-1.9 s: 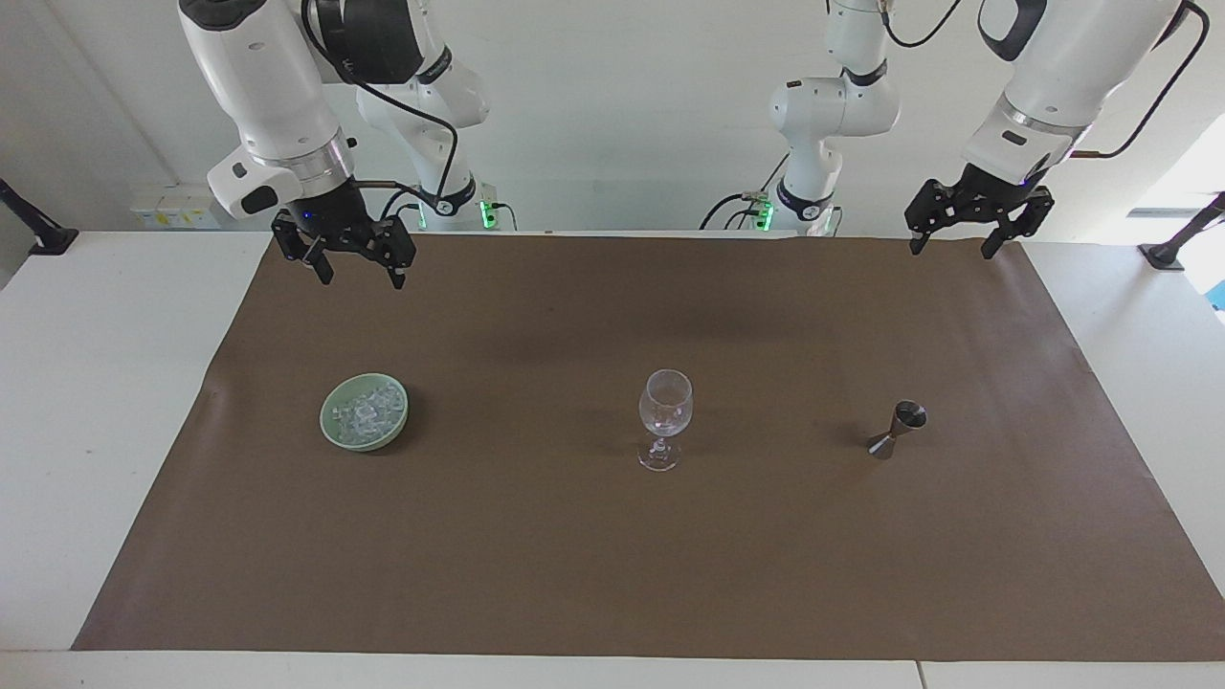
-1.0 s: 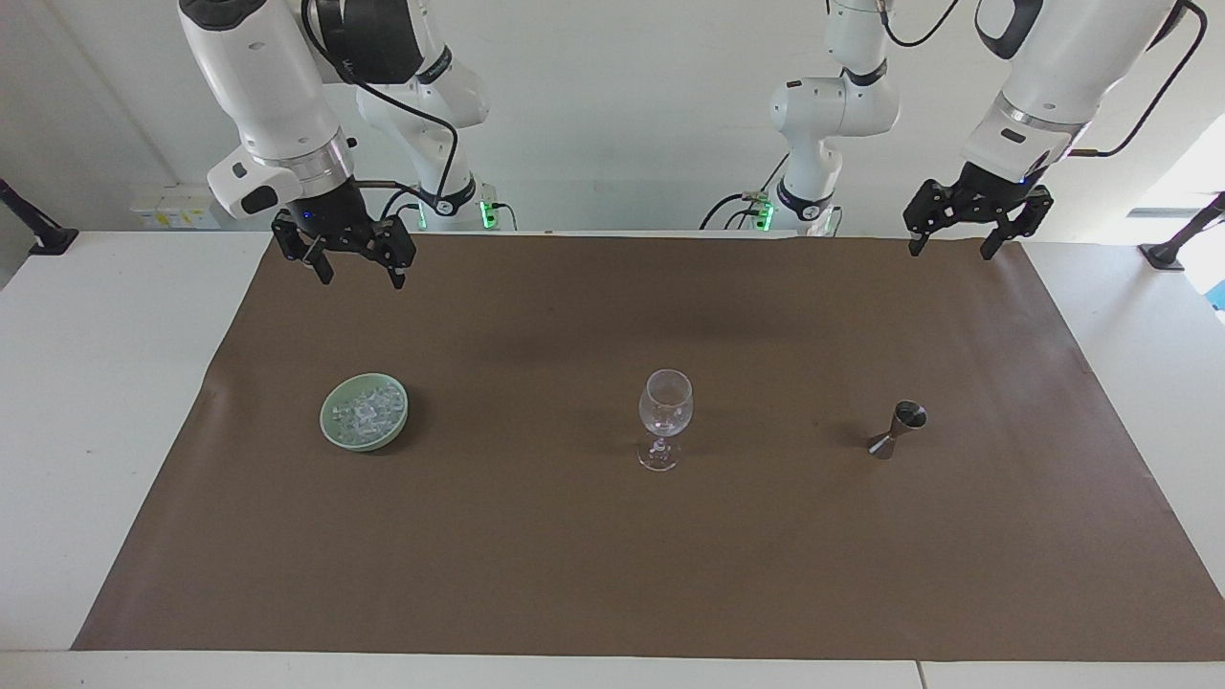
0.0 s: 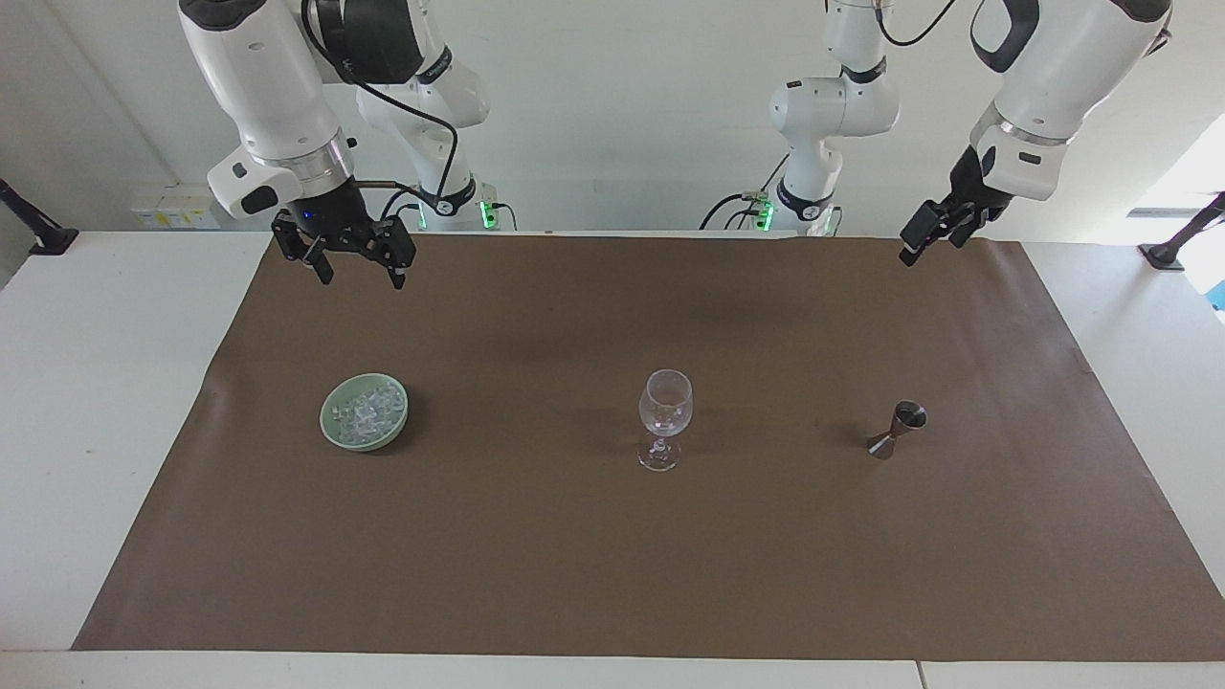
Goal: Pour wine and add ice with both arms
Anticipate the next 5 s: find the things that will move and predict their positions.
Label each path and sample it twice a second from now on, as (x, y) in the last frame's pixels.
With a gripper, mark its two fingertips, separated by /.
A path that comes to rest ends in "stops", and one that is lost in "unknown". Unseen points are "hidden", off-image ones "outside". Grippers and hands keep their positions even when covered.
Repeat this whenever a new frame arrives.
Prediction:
robot's left gripper: (908, 261)/(953, 244) (913, 261)/(955, 243) (918, 262)/(953, 241) (934, 268)/(950, 239) (947, 287)/(937, 252) (970, 300)/(941, 261) (980, 304)/(938, 265) (974, 318)/(925, 278) (984, 333)/(930, 294) (956, 360)/(906, 321) (946, 383)/(900, 344)

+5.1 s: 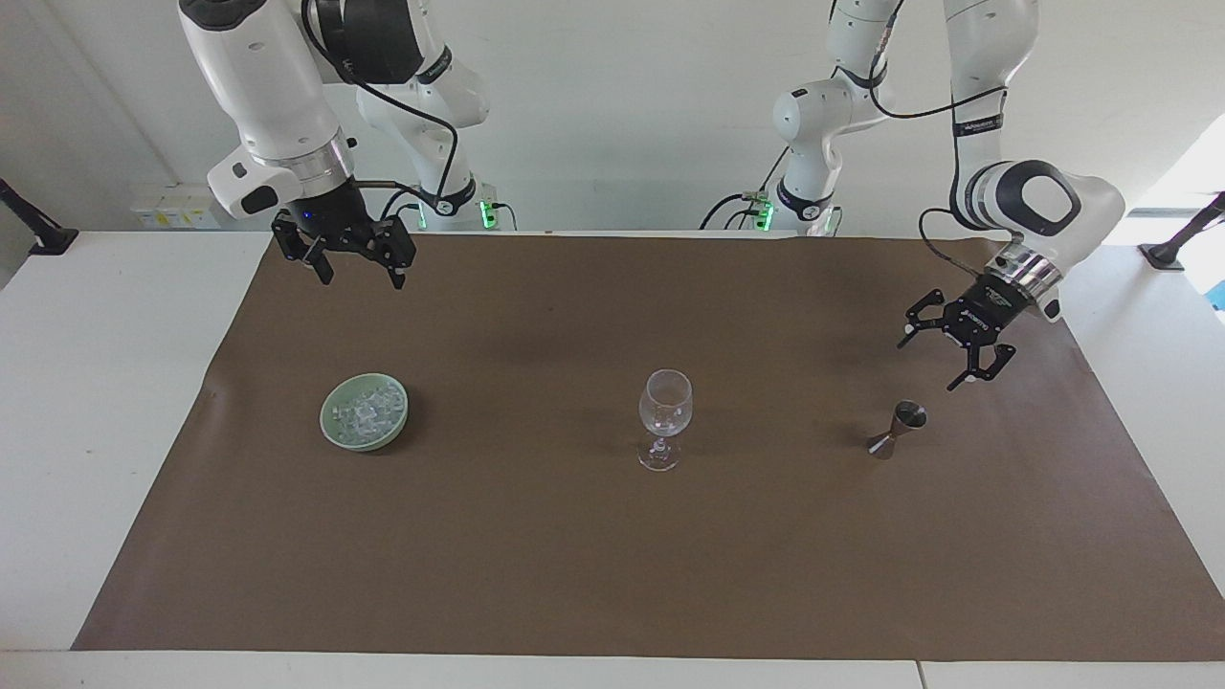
robot's left gripper: (948, 387)/(901, 349) (944, 413)/(896, 378) (928, 429)/(878, 398) (919, 437)/(868, 408) (921, 440)/(869, 412) (921, 445)/(870, 418) (918, 449)/(876, 428) (901, 450)/(876, 437) (895, 448)/(882, 441) (898, 449)/(886, 443) (905, 458)/(891, 452)

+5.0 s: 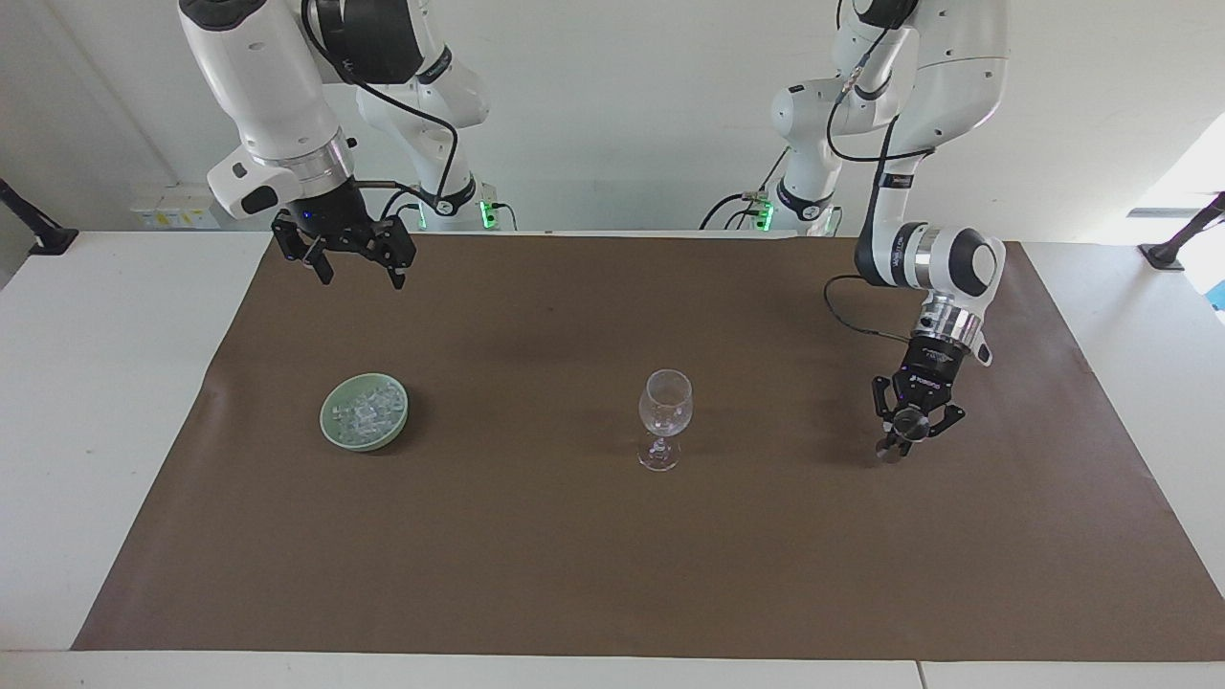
metal jigger: (901, 434) (873, 421) (827, 402) (789, 385) (761, 375) (732, 368) (719, 369) (712, 372) stops
robot's left gripper: (904, 457)/(891, 452) (879, 446)/(865, 440) (827, 427)/(813, 420) (779, 405)/(764, 399) (752, 394)/(738, 388) (733, 390)/(719, 384) (723, 395)/(710, 389) (720, 397)/(707, 392) (714, 398)/(703, 393) stops

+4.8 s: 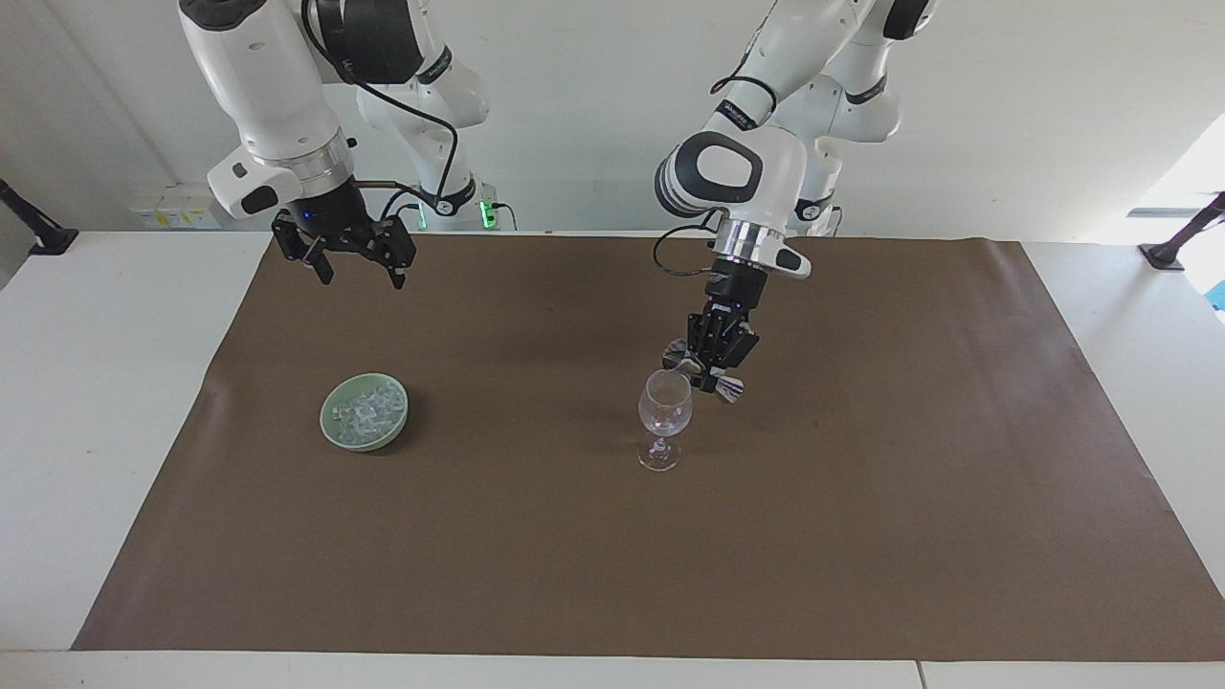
robot's left gripper: (707, 394)/(699, 390) (707, 395)/(700, 392) (715, 403)/(708, 400) (719, 405)/(714, 403) (719, 406)/(714, 403) (717, 405)/(714, 403) (716, 404)/(714, 403) (715, 407)/(714, 405) stops

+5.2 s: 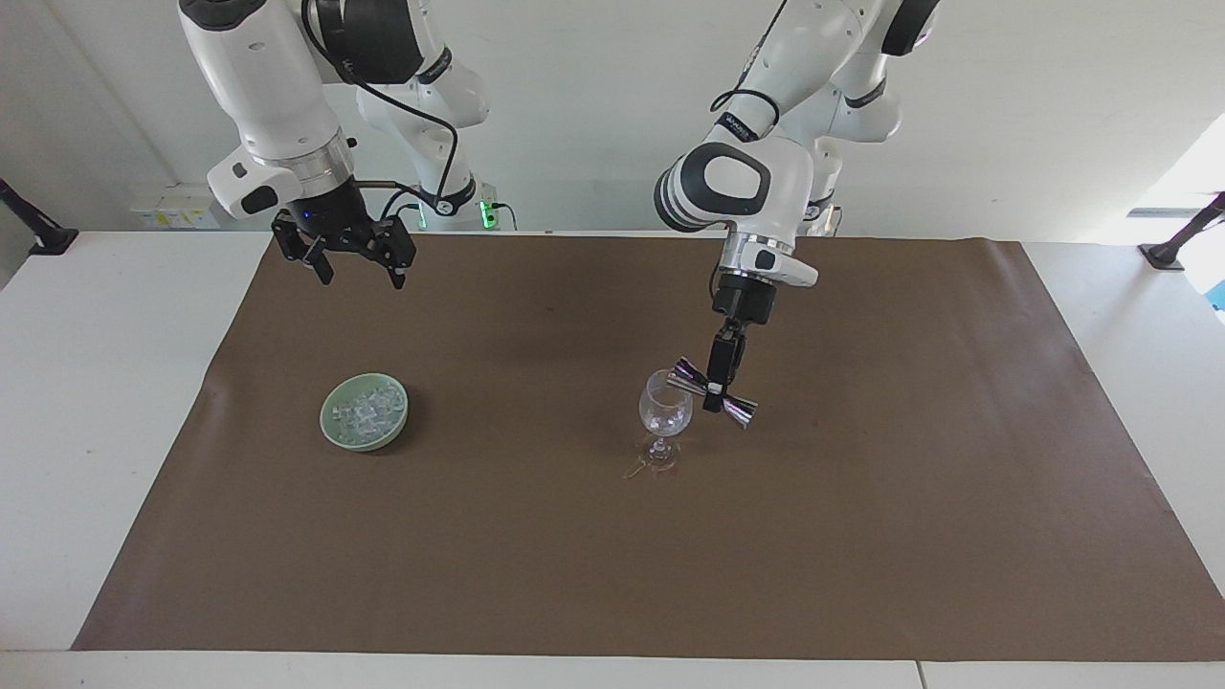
metal jigger: (712, 392) (712, 392) (719, 394) (741, 393) (762, 381) (775, 376) (798, 379) (830, 383) stops
robot's left gripper: (713, 413)/(715, 413) (713, 413)/(715, 413) (719, 416)/(721, 415) (756, 420)/(751, 418) (771, 400)/(761, 398) (784, 399)/(770, 397) (818, 408)/(802, 405) (841, 415)/(825, 412) (851, 407)/(835, 403) (838, 404)/(824, 398) (833, 402)/(820, 396)
robot's right gripper: (330, 279)/(397, 283) (331, 279)/(397, 283) (329, 279)/(395, 284) (310, 277)/(375, 284) (301, 281)/(365, 289) (307, 324)/(368, 332) (321, 352)/(380, 359) (326, 395)/(380, 403) (337, 415)/(389, 423) (348, 410)/(396, 416) (334, 408)/(377, 414)

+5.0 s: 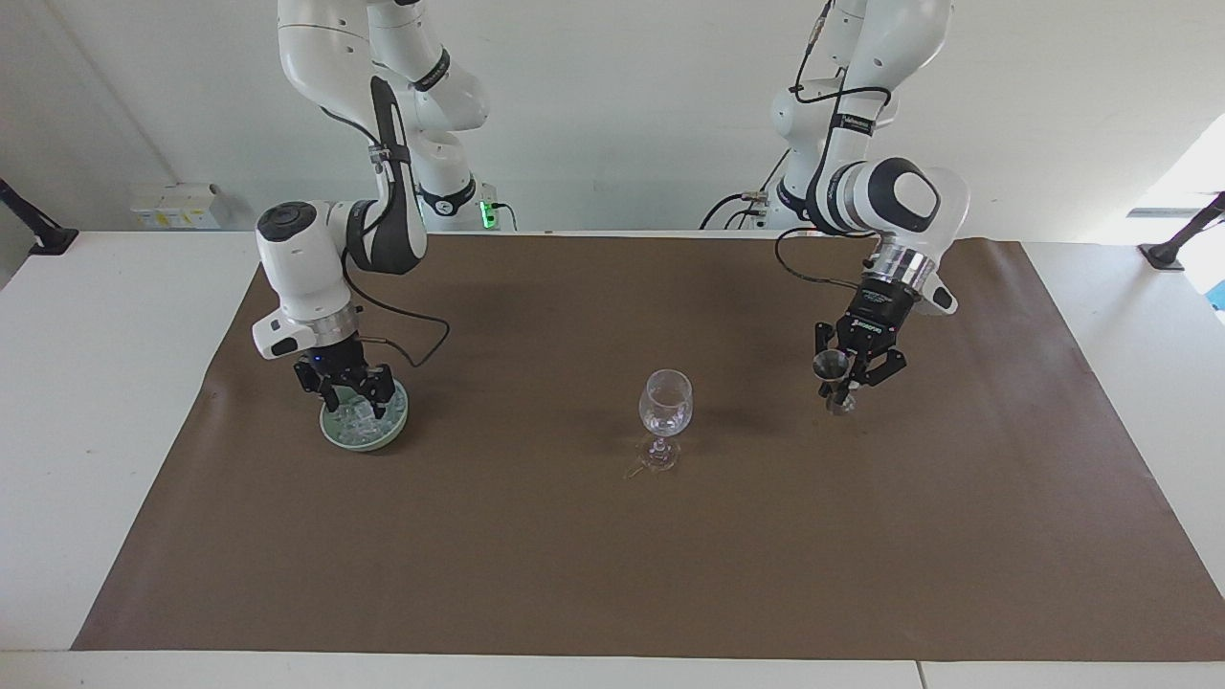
metal jigger: (836, 379) (836, 358) (849, 347) (883, 356) (888, 381) (892, 409) stops
clear ice cube: (360, 410) (360, 410) (360, 410) (378, 408) (429, 393) (598, 341) (638, 340) (647, 346) (664, 360) stops
robot's left gripper: (832, 401)/(820, 395) (835, 383)/(825, 376) (850, 369)/(841, 360) (882, 384)/(872, 375) (880, 416)/(870, 407) (886, 434)/(876, 425) (892, 434)/(882, 425) (892, 438)/(873, 422) (910, 443)/(867, 407) (931, 438)/(890, 400) (964, 422)/(926, 386)
robot's right gripper: (334, 408)/(377, 414) (350, 412)/(373, 415) (352, 412)/(370, 414) (373, 411)/(393, 412) (453, 393)/(475, 393) (585, 355)/(606, 350) (634, 345)/(655, 339) (644, 355)/(665, 350) (654, 370)/(675, 364) stops

